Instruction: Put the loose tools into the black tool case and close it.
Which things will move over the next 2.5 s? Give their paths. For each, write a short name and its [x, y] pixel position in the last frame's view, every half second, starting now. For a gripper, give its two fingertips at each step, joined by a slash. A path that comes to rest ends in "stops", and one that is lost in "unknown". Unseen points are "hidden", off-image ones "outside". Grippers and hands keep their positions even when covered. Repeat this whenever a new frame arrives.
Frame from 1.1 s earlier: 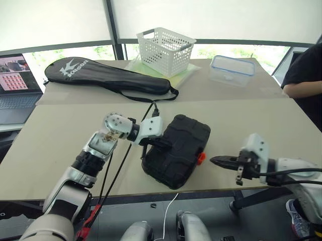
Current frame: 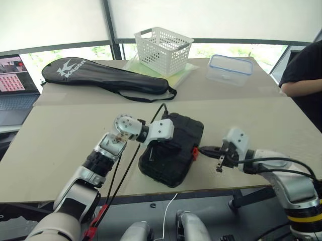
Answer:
right gripper: [199, 148]/[199, 150] [198, 151]/[198, 152] [202, 156]/[202, 157] [204, 155]/[204, 157] [198, 150]/[198, 152] [191, 143]/[191, 145]

